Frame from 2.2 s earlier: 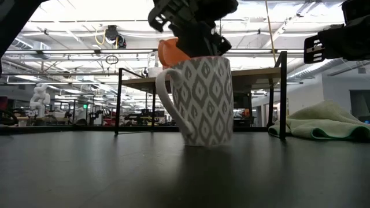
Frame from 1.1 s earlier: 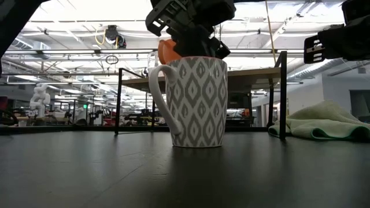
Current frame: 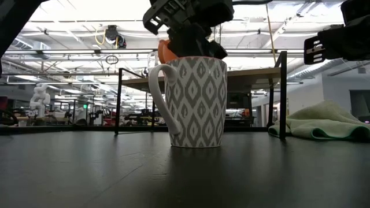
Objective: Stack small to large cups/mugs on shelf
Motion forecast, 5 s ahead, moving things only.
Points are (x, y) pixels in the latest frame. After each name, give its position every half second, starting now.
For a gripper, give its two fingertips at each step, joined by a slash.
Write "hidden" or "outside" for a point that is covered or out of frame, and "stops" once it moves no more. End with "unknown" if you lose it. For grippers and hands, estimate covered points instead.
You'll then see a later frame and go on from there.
left gripper: (203, 71)/(209, 71) (202, 67)/(209, 68) (199, 64)/(214, 67) (201, 58)/(215, 60) outside outside outside outside outside (103, 20)/(99, 21) (100, 47)/(96, 48)

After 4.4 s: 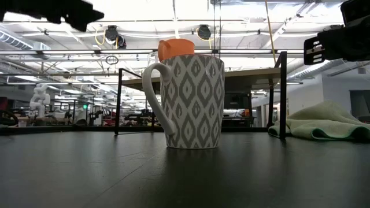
left gripper: (104, 15)/(99, 16) (100, 42)/(96, 43) (97, 69)/(93, 69) (90, 63)/(87, 64) (92, 51)/(89, 52) (88, 50)/(85, 51) (86, 59)/(83, 60) (86, 61)/(83, 61) (86, 61)/(83, 62) (85, 62)/(82, 62) (83, 60)/(80, 61)
right gripper: (318, 35)/(316, 39) (318, 35)/(316, 39) (318, 35)/(316, 39) (317, 35)/(315, 40) (317, 32)/(314, 37) (308, 14)/(305, 20) (283, 0)/(280, 1) outside outside (219, 5)/(216, 9) (216, 23)/(213, 22)

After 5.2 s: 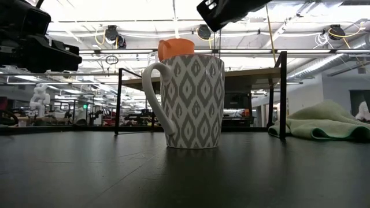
white mug with gray diamond pattern: (189, 100) (189, 100) (189, 100) (189, 100) (189, 100) (190, 100) (190, 100) (191, 100) (191, 101) (193, 80) (196, 45)
right gripper: (215, 31)/(212, 28) (210, 27)/(199, 13) (212, 37)/(200, 29) (214, 48)/(200, 44) (216, 57)/(201, 58) (217, 61)/(205, 61) (218, 65)/(208, 64) (218, 68)/(210, 67) (216, 69)/(209, 67) (217, 47)/(211, 46) (221, 10)/(215, 10)

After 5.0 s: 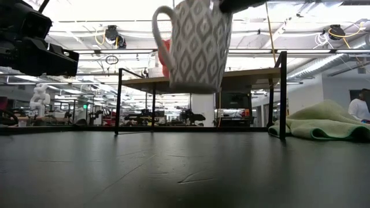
white mug with gray diamond pattern: (196, 45) (218, 34) (240, 24) (250, 19) (251, 17) (251, 16) (244, 19) (239, 30) (234, 39) (232, 37) (232, 41)
right gripper: (221, 10)/(215, 10) outside outside outside outside outside (273, 6)/(268, 4) (263, 13)/(258, 12) (253, 20)/(248, 19) (248, 18)/(244, 18) (246, 22)/(242, 21)

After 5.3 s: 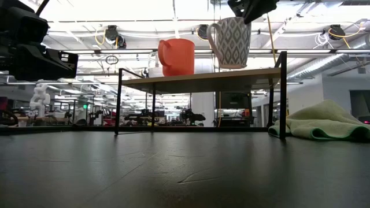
white mug with gray diamond pattern: (231, 42) (231, 45) (231, 48) (230, 49) (230, 50) (229, 51) stops
right gripper: (246, 24)/(242, 23) (245, 26)/(241, 25) (245, 28)/(241, 28) (244, 29)/(240, 29) (244, 30)/(239, 30) (243, 32)/(239, 31) (242, 33)/(238, 32) (243, 33)/(239, 32) (242, 34)/(237, 33) (241, 34)/(235, 31) (237, 30)/(234, 24)

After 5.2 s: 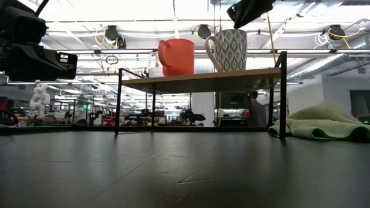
left gripper: (67, 70)/(68, 70) (67, 70)/(68, 70) (67, 70)/(68, 70) (66, 69)/(68, 69) (67, 70)/(68, 70) (67, 70)/(68, 70) (67, 71)/(68, 71) (67, 71)/(68, 71) (67, 71)/(68, 71) (69, 70)/(69, 70) (86, 64)/(83, 64)
right gripper: (236, 28)/(233, 21) outside outside outside outside (317, 0)/(312, 0) (310, 10)/(309, 11) (304, 20)/(305, 22) (297, 30)/(302, 32) (297, 46)/(300, 48) (305, 43)/(301, 47)

